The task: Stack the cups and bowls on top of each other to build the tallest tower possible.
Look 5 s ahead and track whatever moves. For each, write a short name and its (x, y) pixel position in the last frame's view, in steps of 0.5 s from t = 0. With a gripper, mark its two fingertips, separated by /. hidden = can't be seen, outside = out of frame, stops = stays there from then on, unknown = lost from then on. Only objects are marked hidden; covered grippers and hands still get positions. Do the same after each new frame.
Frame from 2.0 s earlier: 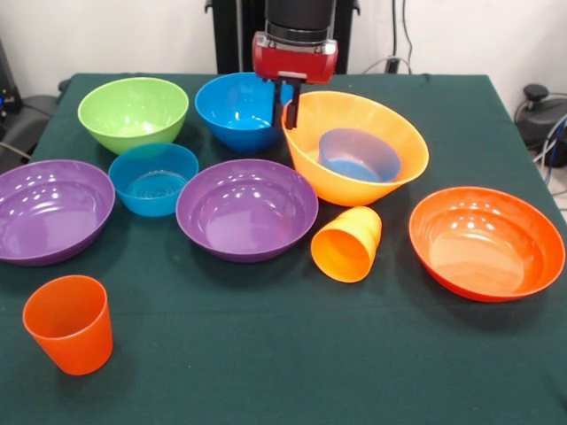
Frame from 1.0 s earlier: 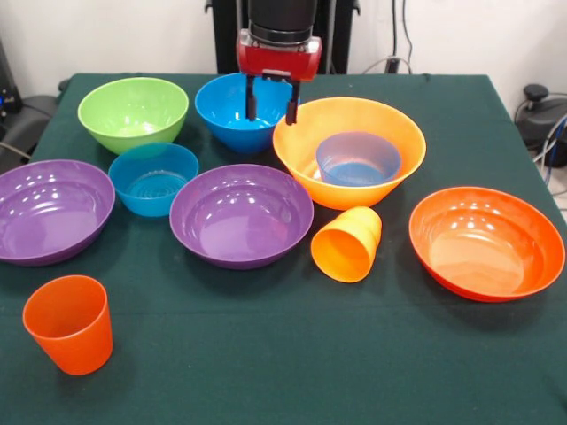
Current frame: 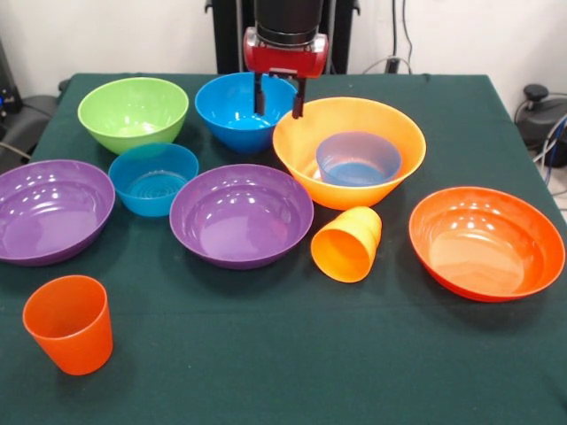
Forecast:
gripper: (294, 118)/(269, 116) (283, 118)/(283, 118) (292, 120)/(292, 120) (293, 120)/(293, 120) (293, 120)/(293, 120) (293, 120)/(293, 120) (299, 121)/(290, 120) (310, 122)/(281, 121) (305, 122)/(276, 121) (305, 122)/(276, 120) (285, 107)/(254, 104)

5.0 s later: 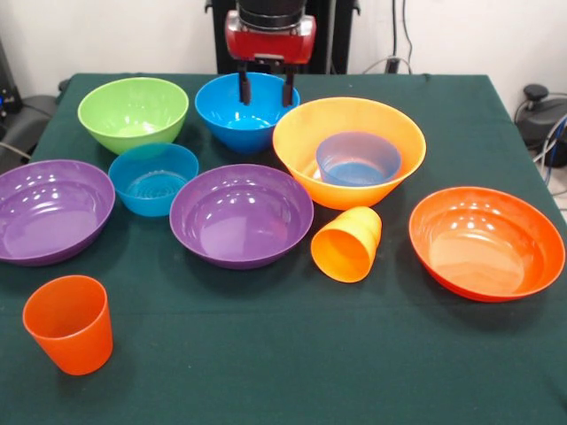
gripper: (285, 107)/(254, 104) (275, 105)/(243, 103) (286, 125)/(253, 123) (285, 139)/(252, 137) (286, 139)/(252, 137) (286, 147)/(251, 145) (290, 157)/(256, 155) (292, 161)/(258, 160) (296, 174)/(261, 173) (289, 197)/(253, 195) (279, 217)/(244, 214)

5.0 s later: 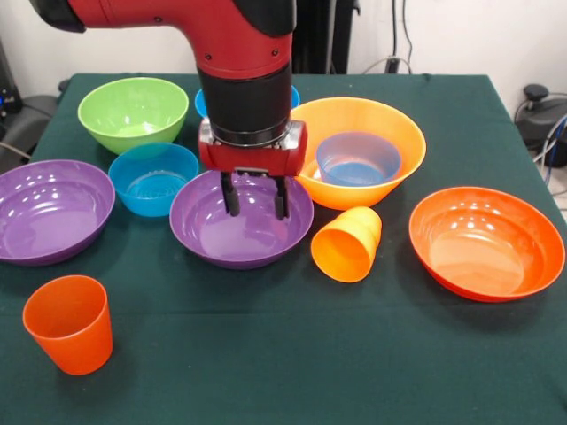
gripper: (279, 217)/(244, 214) (271, 224)/(235, 222) (245, 219)/(208, 222) (225, 206)/(191, 216) (236, 201)/(206, 214) (242, 201)/(212, 214) (234, 196)/(202, 209) (236, 197)/(204, 210) (236, 204)/(205, 217) (239, 208)/(208, 221) (239, 209)/(208, 222)

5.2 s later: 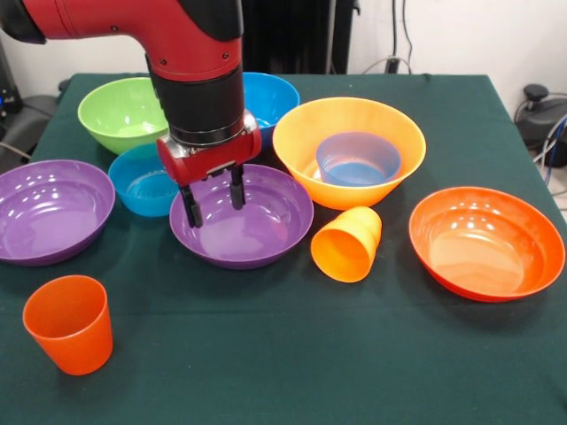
gripper: (238, 209)/(207, 222) (220, 198)/(188, 211) (178, 182)/(144, 193) (169, 187)/(133, 197) (169, 188)/(134, 198) (171, 192)/(136, 203) (178, 196)/(145, 207) (184, 198)/(151, 209) (187, 200)/(155, 211) (207, 209)/(177, 222) (210, 216)/(182, 229)

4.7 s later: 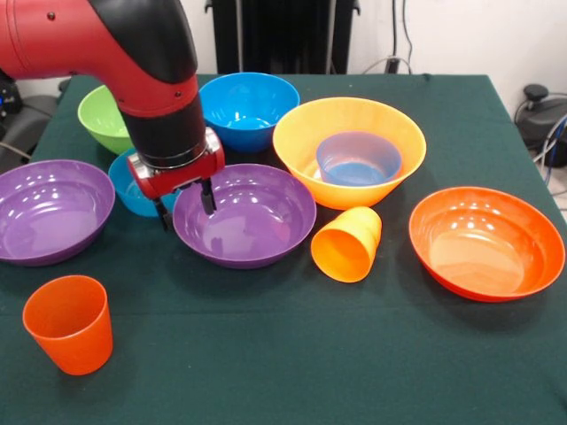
shallow purple bowl: (245, 216) (245, 216) (252, 213) (255, 212) (255, 212) (254, 210) (248, 207) (232, 195) (215, 175) (206, 145) (196, 116)
gripper: (210, 214)/(181, 227) (212, 217)/(183, 229) (205, 220)/(190, 227) (203, 224)/(196, 227) (203, 224)/(196, 227) (203, 223)/(196, 226) (198, 208)/(198, 208) (178, 191)/(178, 191) (158, 169)/(158, 169) (146, 133)/(146, 133) (133, 99)/(133, 99)

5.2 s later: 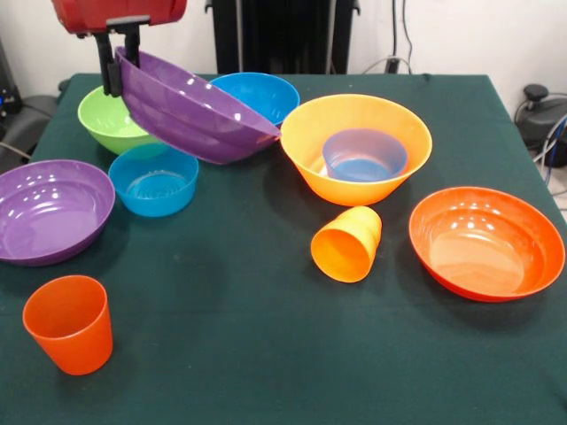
shallow purple bowl: (193, 108) (192, 105) (200, 92) (222, 69) (244, 60) (266, 65) (295, 72) (323, 79) (330, 84) (318, 81) (313, 77)
gripper: (129, 92)/(129, 92) (128, 91)/(128, 91) (135, 77)/(135, 77) (165, 47)/(165, 47) (187, 45)/(187, 45) (207, 53)/(207, 53) (245, 63)/(245, 63) (282, 71)/(282, 71) (286, 76)/(286, 76) (268, 75)/(268, 75) (274, 62)/(274, 62)

